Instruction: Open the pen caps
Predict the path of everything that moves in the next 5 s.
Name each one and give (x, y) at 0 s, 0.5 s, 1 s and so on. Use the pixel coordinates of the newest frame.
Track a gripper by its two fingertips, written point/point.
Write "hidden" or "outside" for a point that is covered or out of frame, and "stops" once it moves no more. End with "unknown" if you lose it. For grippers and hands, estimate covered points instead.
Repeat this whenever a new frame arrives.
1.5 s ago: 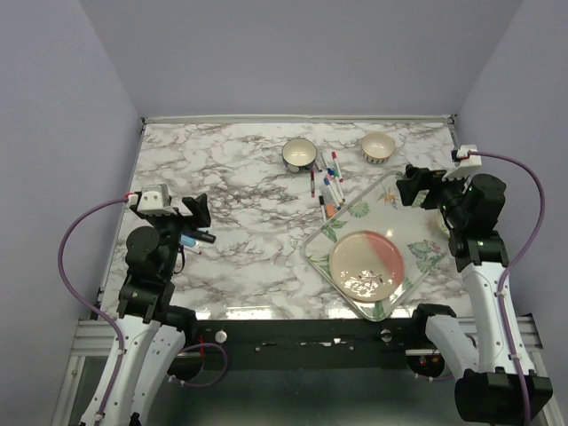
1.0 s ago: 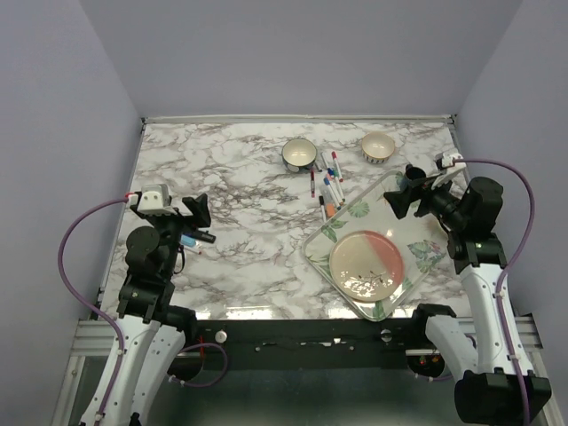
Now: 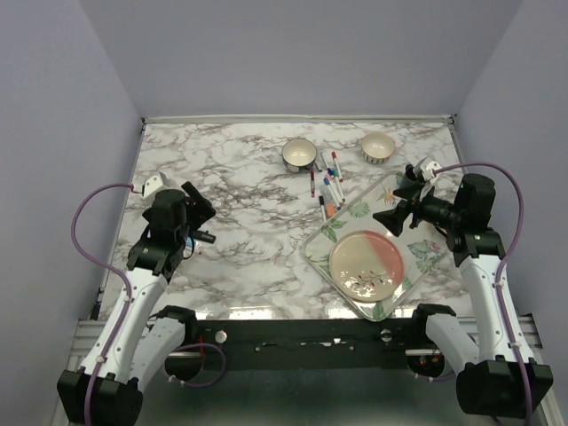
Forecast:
thin white pen with black tip: hidden hidden (184, 221) (184, 221) (184, 221) (184, 221) (183, 220) (184, 216) (203, 200) (263, 220) (297, 273)
small black pen cap: hidden hidden (173, 218) (173, 218) (173, 218) (173, 218) (172, 217) (174, 209) (197, 191) (263, 207) (303, 260)
robot's left gripper: (182, 218)/(207, 201) (179, 223)/(197, 209) (169, 214)/(173, 209) (165, 218)/(169, 213) (163, 220)/(168, 214) (166, 218)/(171, 211) (167, 218)/(172, 213) (173, 209)/(173, 208) (195, 188)/(195, 187) (262, 199)/(262, 199) (305, 252)/(306, 252)
robot's right gripper: (375, 213)/(394, 192) (375, 213)/(394, 191) (375, 213)/(394, 191) (376, 214)/(394, 193) (375, 215)/(394, 193) (375, 216)/(393, 194) (375, 216)/(392, 194) (375, 216)/(392, 194) (373, 218)/(390, 195) (367, 237)/(375, 207) (353, 274)/(349, 239)

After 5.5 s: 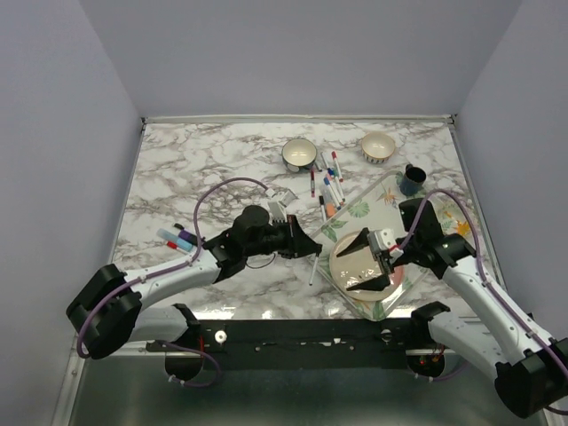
thin white pen with black tip: (314, 268) (319, 239) (323, 237) (324, 237) (324, 237) hidden hidden hidden hidden hidden (269, 195)
small black pen cap: (317, 255) (317, 225) hidden hidden hidden hidden hidden hidden hidden hidden hidden
robot's left gripper: (320, 247)/(321, 247) (315, 217)/(316, 217) (322, 219)/(323, 219) (318, 218)/(328, 218) (322, 217)/(330, 218) (323, 211)/(323, 211) (242, 148)/(242, 148) (207, 189)/(207, 189) (202, 194)/(202, 194) stops
robot's right gripper: (346, 287)/(337, 256) (327, 252)/(329, 235) (321, 245)/(322, 240) (321, 243)/(321, 243) (321, 243)/(321, 243) (319, 238)/(319, 238) (313, 253)/(313, 253) (278, 203)/(278, 203) (269, 188)/(270, 187) (267, 195)/(270, 193) (272, 189)/(276, 183)

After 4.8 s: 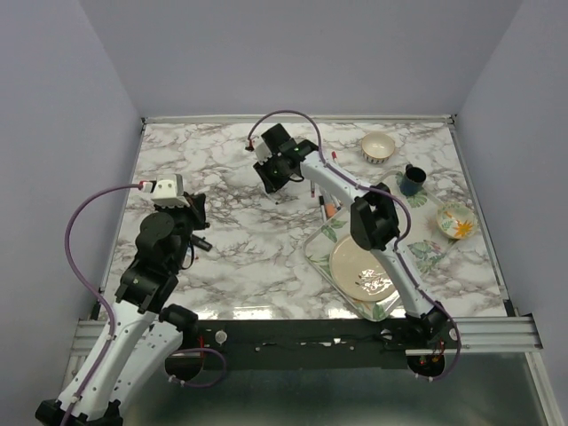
robot's left gripper: (201, 194)/(201, 194) (207, 195)/(207, 195) (216, 190)/(216, 190) (212, 197)/(212, 197) (202, 201)/(213, 198) (193, 190)/(212, 186) (197, 202)/(216, 198) (195, 203)/(215, 199) (197, 185)/(218, 177) (184, 191)/(212, 189) (184, 191)/(212, 190)
robot's right gripper: (267, 192)/(270, 189) (297, 198)/(302, 184) (327, 224)/(331, 207) (323, 229)/(326, 212) (323, 230)/(326, 213) (324, 228)/(328, 211) (326, 227)/(329, 211) (326, 227)/(330, 211) (328, 217)/(335, 203) (328, 173)/(334, 170) (335, 159)/(340, 156)

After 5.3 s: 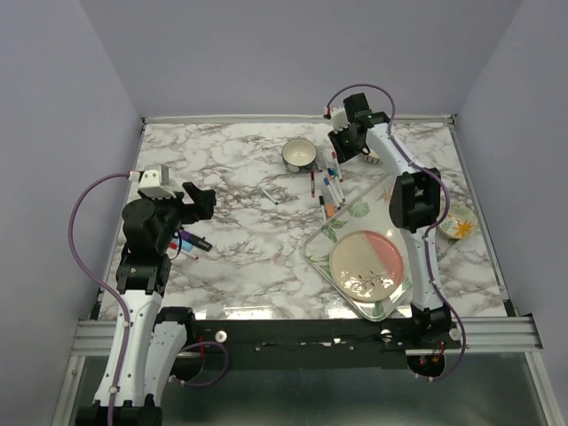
white marker with red ends: (337, 166) (337, 166) (338, 166) (338, 166) (339, 165) (340, 159) (331, 206) (324, 234) (320, 242) stops
red marker cap: (334, 154) hidden (330, 156) (329, 157) (329, 154) (331, 148) (319, 194) (310, 223) (305, 231) (303, 235) (304, 236)
robot's left gripper: (184, 192)/(213, 190) (185, 192)/(213, 190) (185, 192)/(213, 190) (185, 192)/(213, 190) (186, 192)/(214, 190) (197, 191)/(223, 191) (235, 214)/(249, 211) (266, 227)/(281, 218) (272, 230)/(287, 217) (277, 226)/(291, 211) (297, 231)/(307, 221)
robot's right gripper: (338, 163)/(343, 160) (337, 169)/(342, 165) (337, 171)/(343, 167) (339, 169)/(340, 169) (342, 166)/(342, 166) (343, 156)/(343, 156) (338, 206)/(338, 206) (325, 242)/(325, 242) (322, 245)/(322, 245) stops

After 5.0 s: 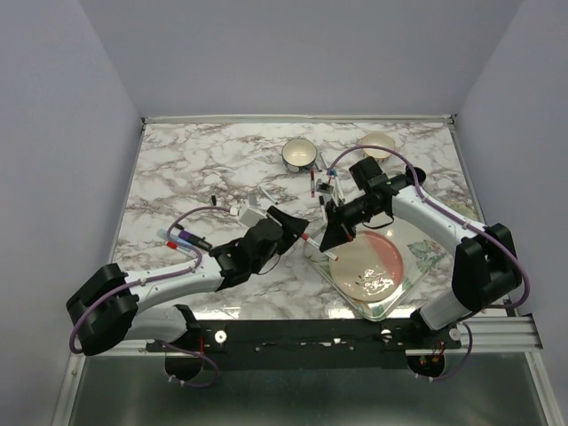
white marker with red ends: (319, 246) (319, 246) (321, 245) (315, 242) (321, 252) (323, 253) (323, 253) (323, 253) (324, 248) (324, 223) (312, 200)
red marker cap: (304, 236) (305, 236) (306, 233) (284, 221) (230, 211) hidden hidden hidden (213, 208) stops
robot's left gripper: (297, 231)/(307, 221) (307, 225)/(307, 225) (313, 224)/(313, 223) (266, 188)/(266, 187) (226, 202)/(226, 201) (212, 226)/(212, 225) (205, 212)/(206, 211) (203, 207)/(207, 201) (188, 200)/(199, 183) (180, 178)/(204, 165) (178, 196)/(204, 187)
robot's right gripper: (321, 247)/(321, 247) (321, 247)/(321, 247) (320, 250)/(321, 243) (314, 247)/(314, 247) (316, 252)/(316, 252) (318, 253)/(318, 253) (318, 253)/(318, 253) (318, 253)/(318, 253) (319, 252)/(319, 252) (312, 222)/(312, 222) (303, 199)/(303, 199)

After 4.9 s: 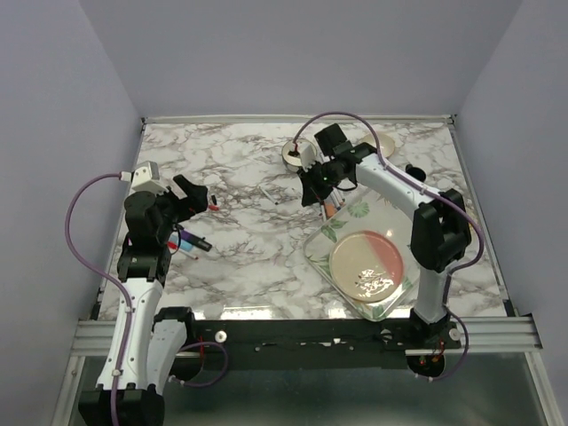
white marker with red ends: (315, 202) (300, 192) (287, 195) (284, 200) stops
robot's right gripper: (305, 203)/(305, 203) (295, 190)/(295, 190) (280, 195)/(281, 194) (275, 201)/(281, 195) (284, 193)/(293, 181) (308, 197)/(317, 187) (317, 206)/(326, 197) (319, 210)/(325, 205) (321, 211)/(326, 206) (323, 208)/(326, 206) (324, 206)/(324, 206)

